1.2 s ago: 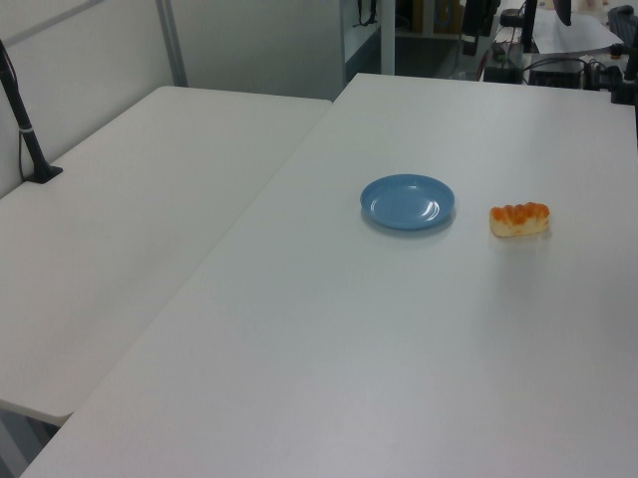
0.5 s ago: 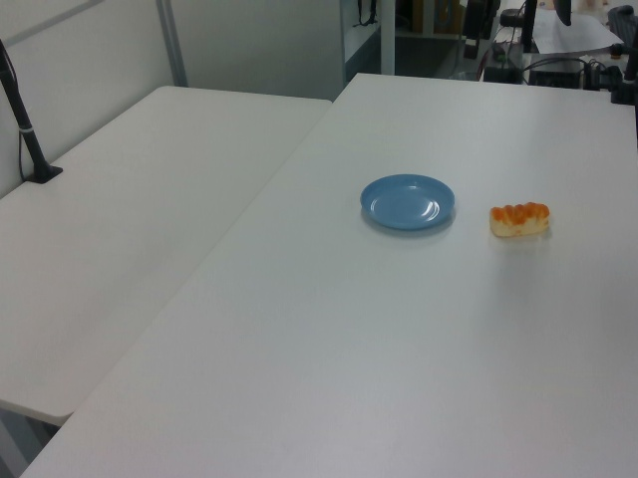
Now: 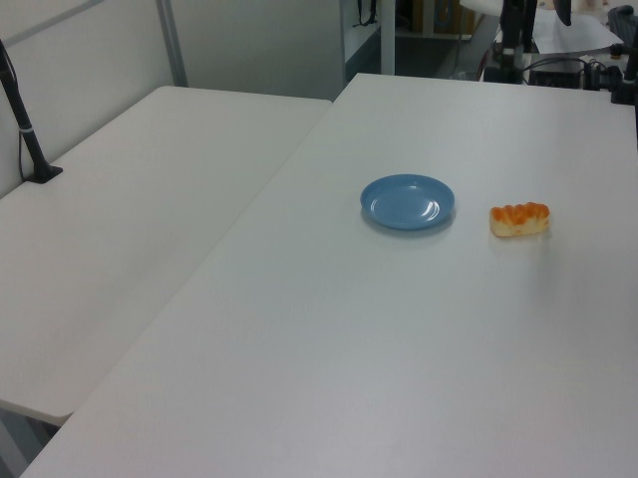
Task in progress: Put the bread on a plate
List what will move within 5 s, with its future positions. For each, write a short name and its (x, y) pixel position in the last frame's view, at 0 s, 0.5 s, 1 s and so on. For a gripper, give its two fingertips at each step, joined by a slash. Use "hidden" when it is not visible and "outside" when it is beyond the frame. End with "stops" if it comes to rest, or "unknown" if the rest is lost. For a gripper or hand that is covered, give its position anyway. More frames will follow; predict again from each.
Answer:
bread roll with orange top: (519, 220) (519, 220) (519, 220) (519, 220) (519, 220) (519, 220) (517, 213) (506, 178) (483, 110) (441, 112) (409, 142)
gripper: (505, 46)/(502, 66) (540, 104)/(553, 124) (532, 159)/(545, 180) (527, 185)/(542, 208) (517, 201)/(531, 224) (519, 210)/(528, 225) (519, 213)/(523, 221) (509, 179)/(511, 184) (485, 103)/(485, 106) (449, 103)/(448, 105) (409, 144)/(407, 147)

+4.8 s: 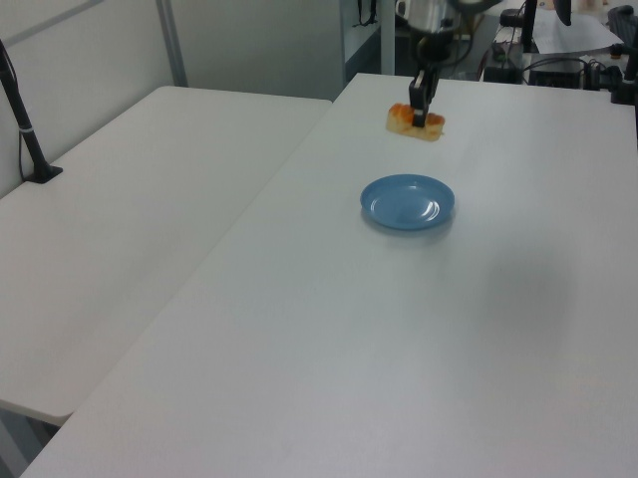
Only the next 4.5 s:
bread roll with orange top: (416, 122) (400, 169) (400, 193) stops
gripper: (421, 123)/(420, 125) (404, 168)/(402, 171) (406, 189)/(400, 198) (408, 172)/(395, 192) (429, 100)/(414, 120) (493, 28)/(478, 49) (480, 32)/(463, 50) (479, 45)/(460, 64) (484, 42)/(468, 62) (492, 39)/(480, 59)

